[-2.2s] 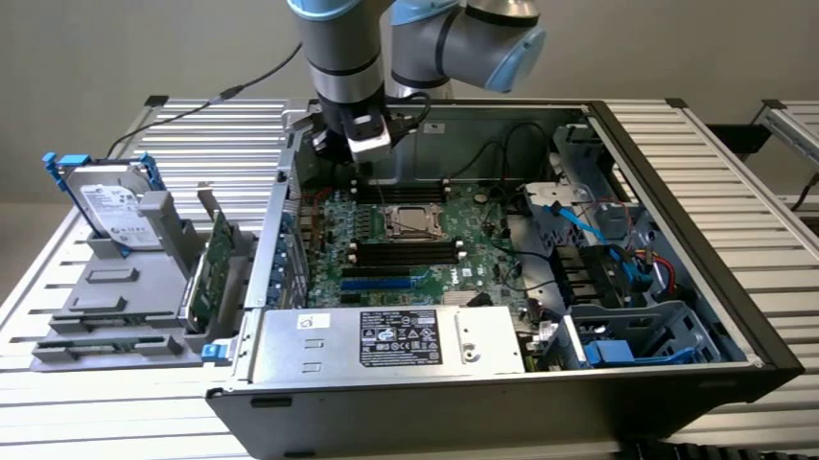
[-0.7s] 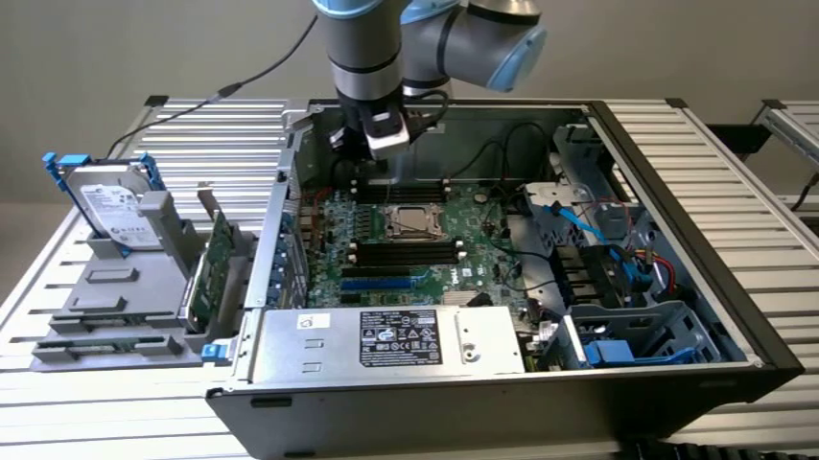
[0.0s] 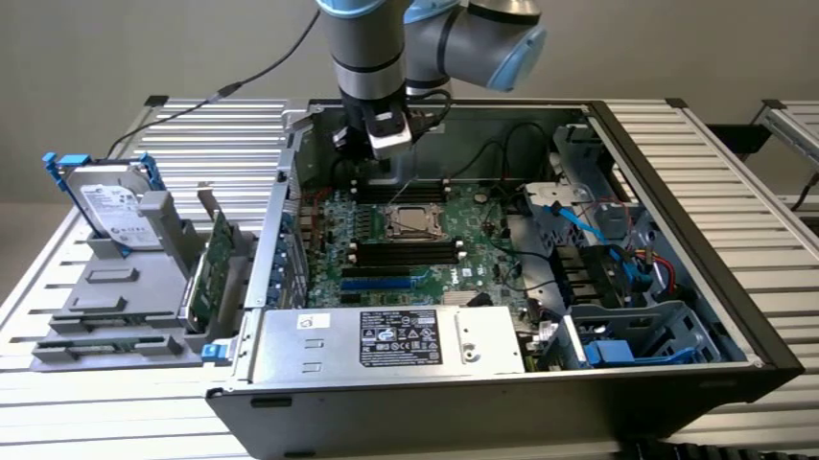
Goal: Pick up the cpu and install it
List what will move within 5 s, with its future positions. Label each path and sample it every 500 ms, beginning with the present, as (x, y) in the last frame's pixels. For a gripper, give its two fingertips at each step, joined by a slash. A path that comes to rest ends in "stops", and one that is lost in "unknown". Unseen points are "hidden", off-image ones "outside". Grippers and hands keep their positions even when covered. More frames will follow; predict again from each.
gripper: (385, 168)/(385, 168) (386, 172)/(386, 172) (386, 177)/(386, 177) (386, 182)/(387, 182) (386, 187)/(387, 187) (387, 192)/(387, 192) (386, 197)/(387, 197) (383, 198)/(383, 198) (383, 196)/(383, 196) (385, 194)/(385, 194) (390, 194)/(390, 194)

